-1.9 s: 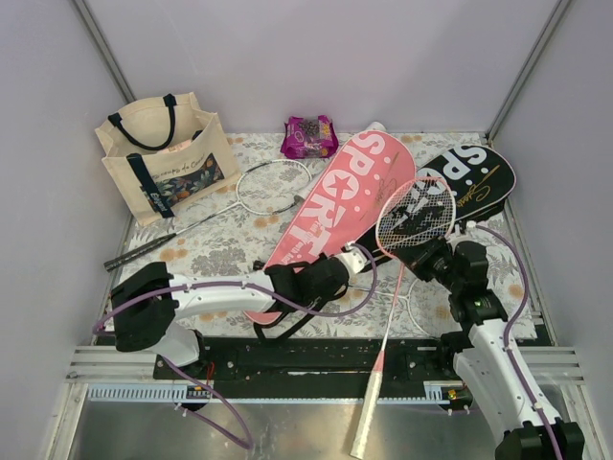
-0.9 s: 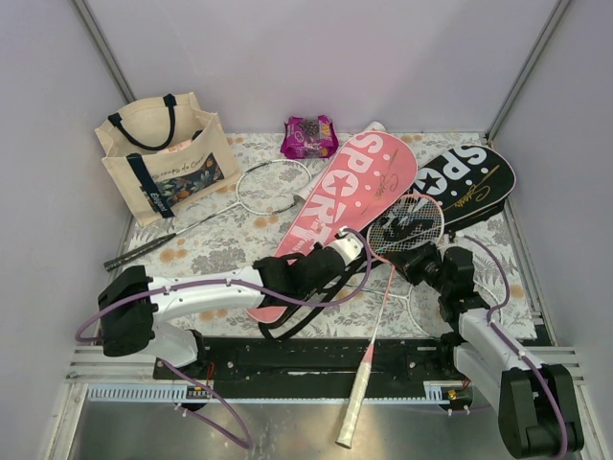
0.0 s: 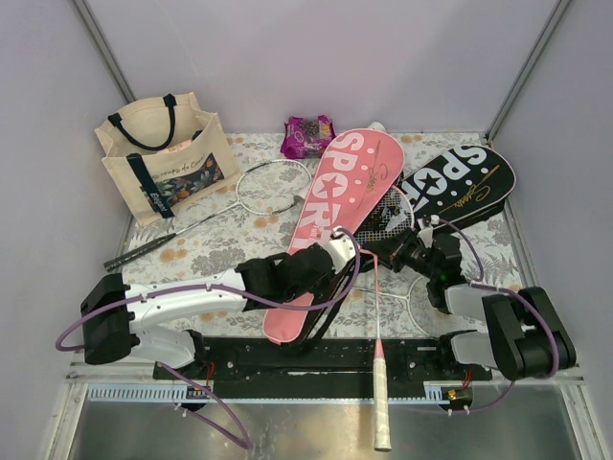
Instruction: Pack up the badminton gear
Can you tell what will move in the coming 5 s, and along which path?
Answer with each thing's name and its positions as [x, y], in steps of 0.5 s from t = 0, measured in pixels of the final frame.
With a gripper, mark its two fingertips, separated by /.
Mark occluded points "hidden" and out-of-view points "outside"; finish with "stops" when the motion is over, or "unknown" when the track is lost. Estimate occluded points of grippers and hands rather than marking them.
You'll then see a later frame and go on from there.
pink badminton racket: [379, 284] [360, 257] [348, 238] [341, 228] [336, 222] [335, 222] hidden hidden hidden hidden hidden
pink racket cover: [338, 218] [335, 223] [332, 226] [329, 227] [326, 227] [322, 230] [314, 234] stops
robot's left gripper: [329, 271]/[329, 271] [332, 273]/[332, 273] [333, 281]/[333, 281] [331, 283]/[331, 283] [332, 284]/[332, 284] [332, 285]/[332, 285] [332, 292]/[332, 292] [330, 292]/[333, 294] [329, 289]/[339, 296] stops
robot's right gripper: [364, 244]/[364, 245] [345, 216]/[345, 217] [336, 200]/[337, 201] [327, 194]/[328, 195] [323, 189]/[324, 190] [318, 186]/[319, 187] [315, 196]/[323, 201] [333, 227]/[352, 235] [343, 229]/[361, 238] [344, 225]/[360, 235] [339, 229]/[354, 239]

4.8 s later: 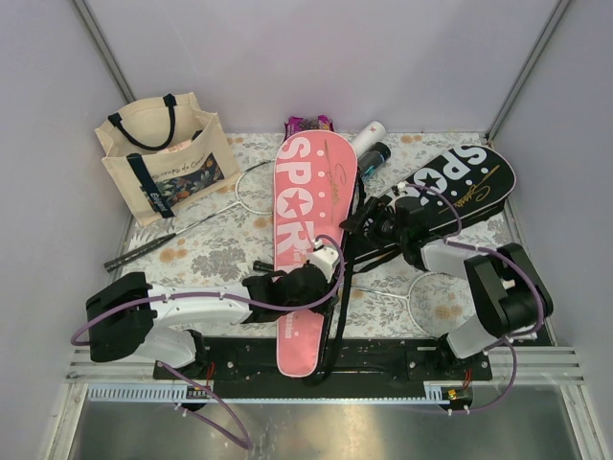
pink badminton racket: hidden hidden hidden [341, 220] [347, 211] hidden hidden hidden [326, 221] [324, 223] [321, 226]
pink racket cover: [311, 238] [311, 237] [320, 232] [336, 223] [344, 214] [344, 210] [342, 208] [334, 214] [323, 222] [321, 224] [319, 227]
robot's left gripper: [325, 290]/[338, 298] [318, 282]/[337, 293] [286, 253]/[309, 265] [271, 247]/[294, 263] [284, 251]/[306, 273] [310, 261]/[327, 286] [309, 269]/[309, 269] [294, 262]/[294, 262] [286, 271]/[286, 271] [283, 273]/[283, 273] [282, 275]/[282, 275]
robot's right gripper: [341, 224]/[357, 235] [334, 226]/[342, 233] [335, 221]/[335, 221] [354, 201]/[354, 201] [360, 199]/[360, 199] [357, 203]/[357, 203] [356, 205]/[356, 205] [349, 197]/[367, 211] [372, 181]/[395, 184] [367, 197]/[385, 204] [362, 190]/[363, 191]

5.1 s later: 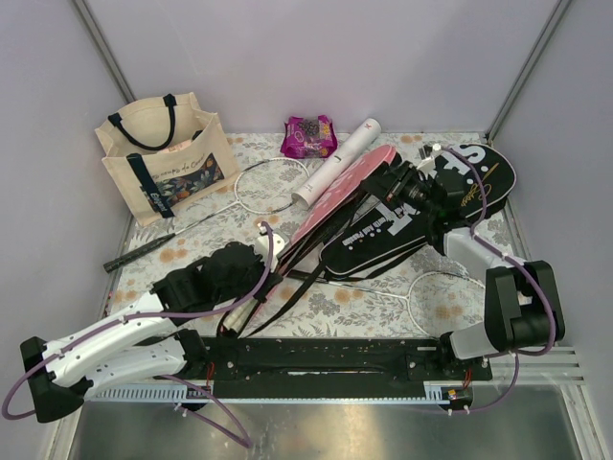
robot's right gripper: [361, 182]/[362, 183] [337, 179]/[347, 188] [364, 171]/[386, 173] [398, 190]/[418, 181] [398, 194]/[414, 183] [394, 181]/[408, 169] [385, 181]/[397, 168] [384, 180]/[395, 168] [386, 179]/[397, 166] [385, 180]/[394, 168] [389, 172]/[389, 172]

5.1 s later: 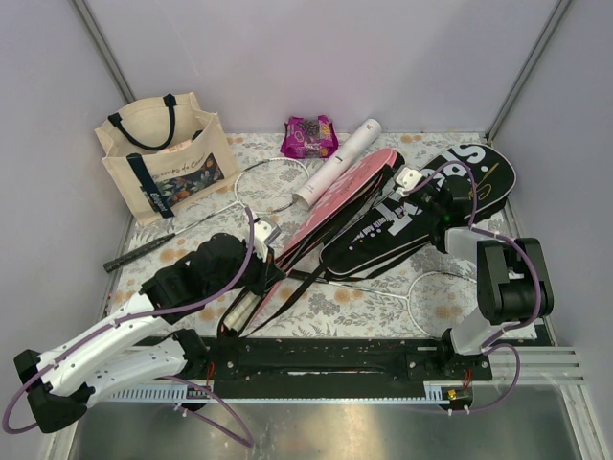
robot's left gripper: [285, 274]/[285, 274] [287, 275]/[287, 275] [292, 272]/[292, 272] [296, 269]/[296, 269] [293, 263]/[299, 268] [285, 262]/[293, 275] [292, 287]/[300, 302] [294, 295]/[302, 309] [295, 299]/[296, 301] [286, 272]/[286, 272] [303, 291]/[311, 302]
robot's right gripper: [389, 172]/[389, 172] [379, 182]/[379, 182] [353, 213]/[353, 213] [321, 247]/[321, 247] [305, 259]/[305, 259] [303, 251]/[303, 251] [304, 248]/[304, 248] [305, 249]/[305, 249] stops

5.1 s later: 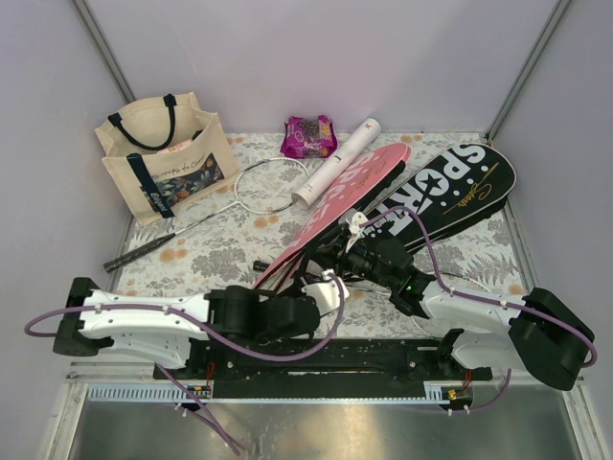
pink badminton racket: [330, 221] [330, 221] [330, 221] hidden [337, 219] [340, 220] [349, 219] [354, 209] [352, 197] [351, 192] [351, 187]
pink racket cover: [329, 220] [329, 220] [329, 220] [333, 220] [336, 219] [339, 220] [347, 218] [351, 210] [350, 199] [349, 195] [348, 192]
robot's left gripper: [303, 293]/[311, 305] [289, 292]/[297, 303] [294, 297]/[294, 297] [278, 259]/[278, 259] [244, 242]/[264, 249] [239, 245]/[261, 244] [252, 290]/[268, 277] [237, 268]/[252, 278] [238, 274]/[251, 301] [249, 256]/[266, 292] [276, 264]/[291, 300]
robot's right gripper: [308, 253]/[308, 253] [308, 251]/[308, 251] [309, 250]/[309, 250] [311, 256]/[311, 256] [312, 255]/[312, 255] [317, 250]/[317, 250] [336, 250]/[336, 250] [337, 234]/[337, 234] [340, 212]/[340, 212] [337, 207]/[337, 207] [335, 199]/[335, 199]

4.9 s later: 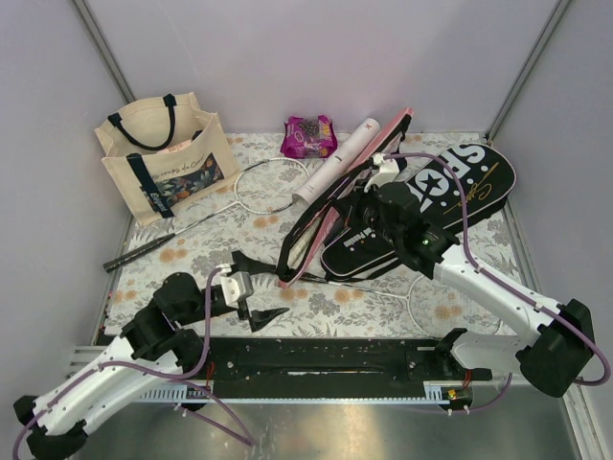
pink badminton racket: [351, 188] [351, 185] [357, 184] [363, 186] hidden hidden hidden hidden hidden hidden hidden
pink racket cover: [348, 193] [347, 190] [353, 188] [360, 188] [364, 190] stops
robot's left gripper: [277, 267]/[289, 305] [276, 258]/[295, 289] [283, 270]/[284, 271] [287, 265]/[288, 266] stops
robot's right gripper: [335, 202]/[335, 202] [334, 198]/[334, 198] [328, 209]/[328, 209] [302, 243]/[302, 243] [295, 251]/[295, 251] [293, 264]/[293, 264] [284, 275]/[288, 270] [325, 250]/[348, 243] [355, 210]/[375, 223] [357, 198]/[372, 213] [428, 198]/[442, 219]

